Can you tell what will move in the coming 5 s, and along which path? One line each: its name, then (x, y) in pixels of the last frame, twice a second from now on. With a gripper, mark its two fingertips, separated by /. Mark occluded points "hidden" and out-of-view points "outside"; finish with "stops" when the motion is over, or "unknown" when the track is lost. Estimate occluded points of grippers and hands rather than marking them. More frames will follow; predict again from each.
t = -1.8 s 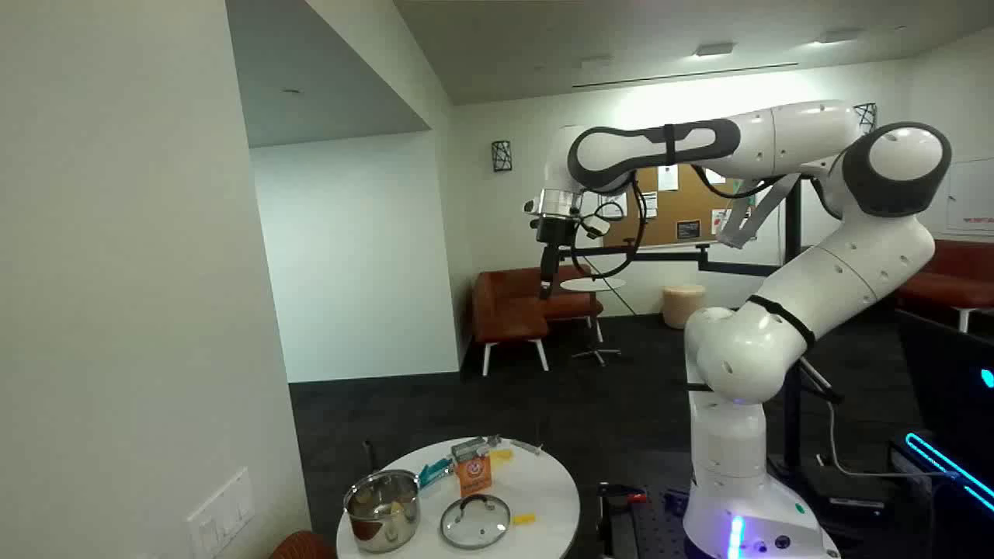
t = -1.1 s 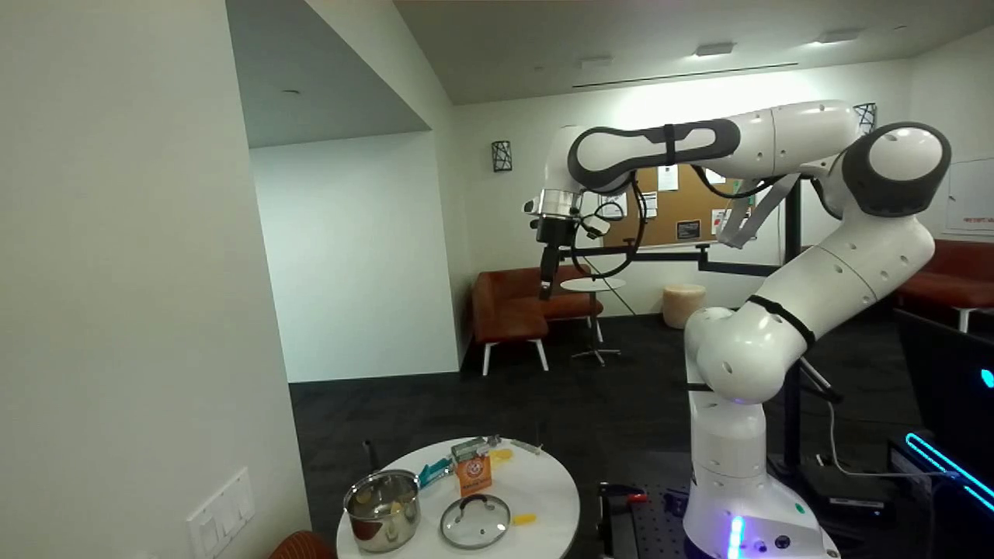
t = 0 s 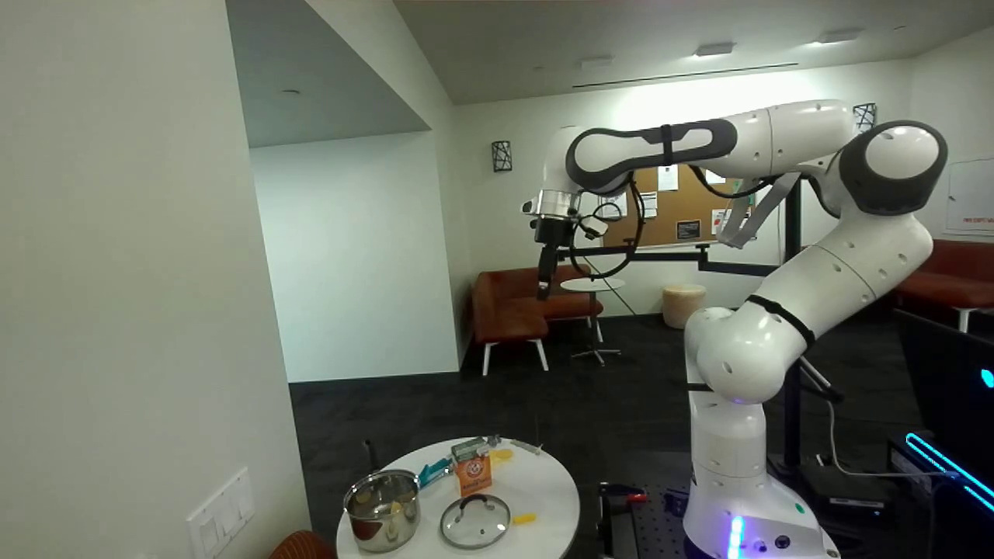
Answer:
gripper: (542, 296)/(540, 300) (533, 298)/(531, 303) (522, 297)/(524, 302) (512, 293)/(515, 299) (504, 299)/(512, 306) (503, 316)/(514, 321) (492, 330)/(504, 337) (483, 340)/(493, 349) (483, 342)/(493, 351) (484, 346)/(494, 357) (477, 362)/(487, 374)

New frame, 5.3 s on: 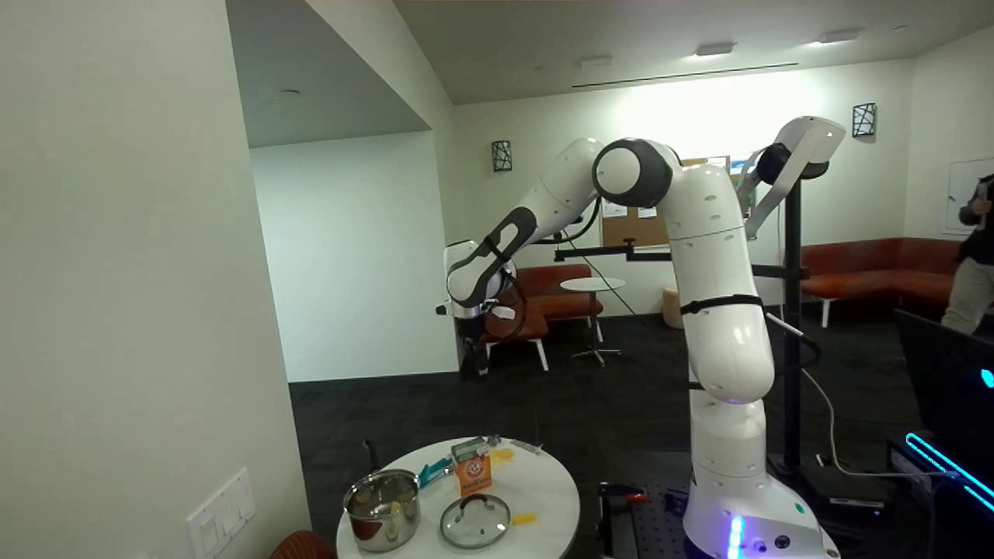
gripper: (472, 369)/(482, 381) (474, 381)/(483, 393) (476, 392)/(487, 404) (475, 401)/(486, 414) (474, 410)/(485, 424) (477, 423)/(489, 436) (474, 427)/(488, 441) (471, 432)/(486, 447) (473, 438)/(486, 453) stops

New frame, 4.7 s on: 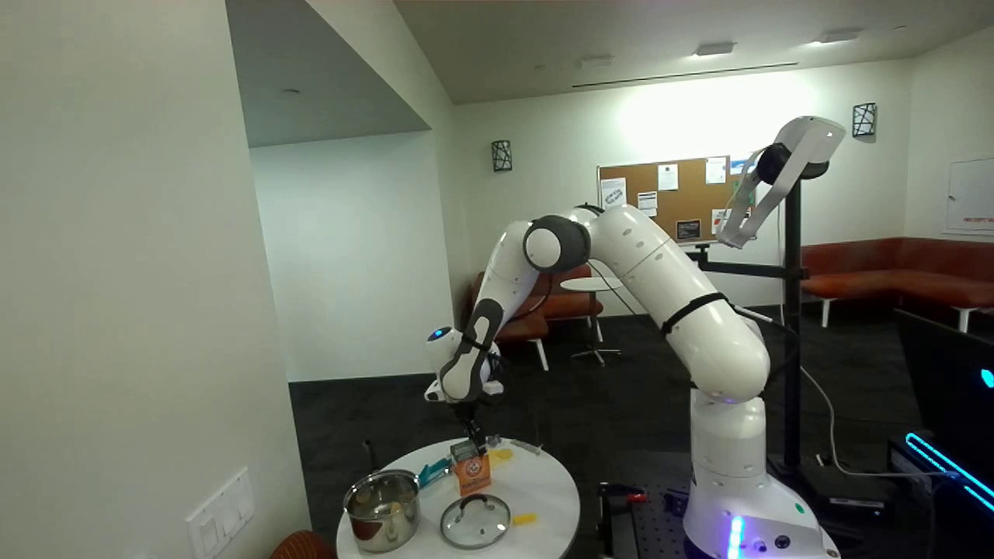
orange baking soda box: (471, 467) (462, 458) (455, 446) (453, 423) (448, 407) (437, 402) (427, 397) (416, 390) (403, 388) (393, 392) (388, 401)
gripper: (474, 443)/(482, 452) (469, 439)/(476, 448) (459, 425)/(466, 434) (458, 400)/(466, 408) (449, 382)/(460, 388) (433, 379)/(448, 384) (420, 375)/(438, 378) (404, 370)/(424, 371) (389, 370)/(410, 369) (379, 376)/(400, 375) (375, 384)/(396, 381)

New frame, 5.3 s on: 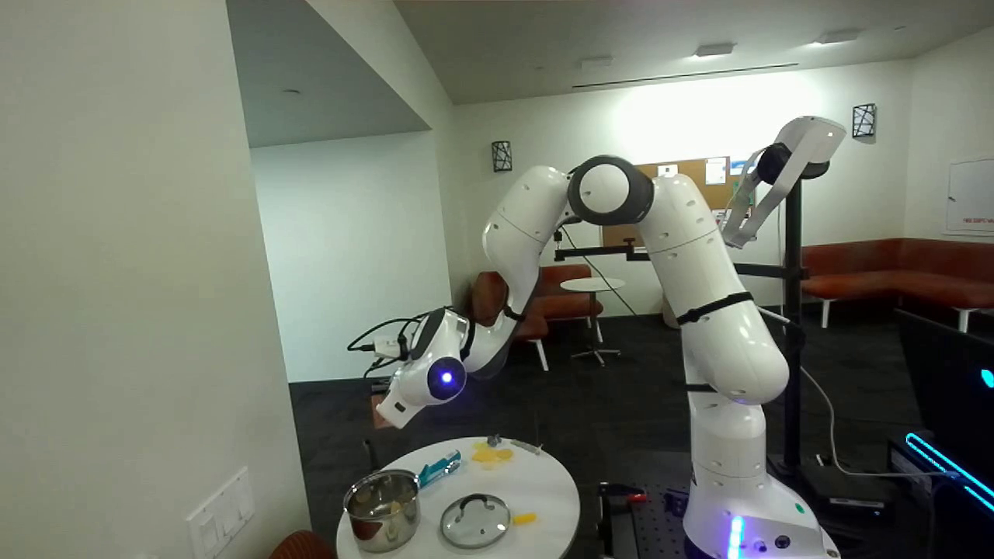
orange baking soda box: (385, 405) (385, 410) (380, 407) (382, 408) (379, 412) (372, 415) (371, 417) (377, 418) (383, 420) (396, 420) (414, 417)
gripper: (378, 391)/(399, 388) (382, 398)/(402, 395) (372, 392)/(391, 389) (377, 398)/(396, 395) (372, 398)/(391, 394) (362, 403)/(381, 399) (364, 406)/(383, 402) (367, 400)/(385, 397) (378, 399)/(397, 398) (394, 401)/(414, 403) (411, 397)/(430, 401)

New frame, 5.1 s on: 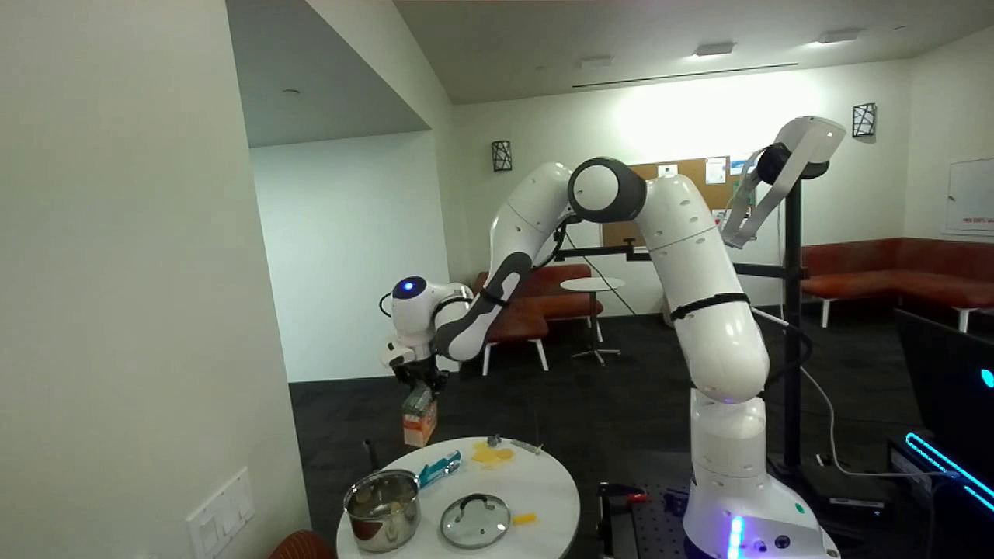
orange baking soda box: (419, 416) (443, 393) (466, 394) (478, 412) (483, 429) (480, 441) (478, 449) (477, 456) stops
gripper: (414, 393)/(432, 397) (439, 369)/(454, 374) (466, 370)/(479, 375) (478, 393)/(490, 396) (481, 406)/(493, 410) (478, 419)/(490, 423) (477, 427)/(489, 432) (478, 433)/(489, 439) (477, 437)/(487, 444) (470, 430)/(486, 441) (463, 417)/(480, 430)

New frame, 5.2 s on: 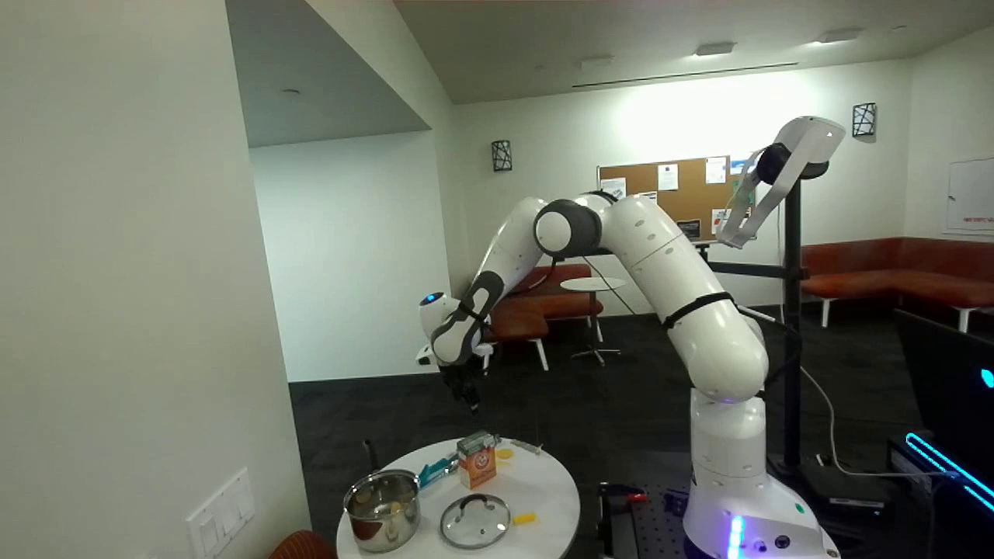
gripper: (458, 401)/(474, 413) (463, 368)/(477, 378) (477, 366)/(490, 373) (481, 372)/(494, 380) (483, 375)/(495, 385) (492, 398)/(500, 414) (494, 424)/(502, 442) (494, 438)/(504, 457) (491, 446)/(501, 465) (485, 456)/(496, 476) (482, 466)/(494, 486)

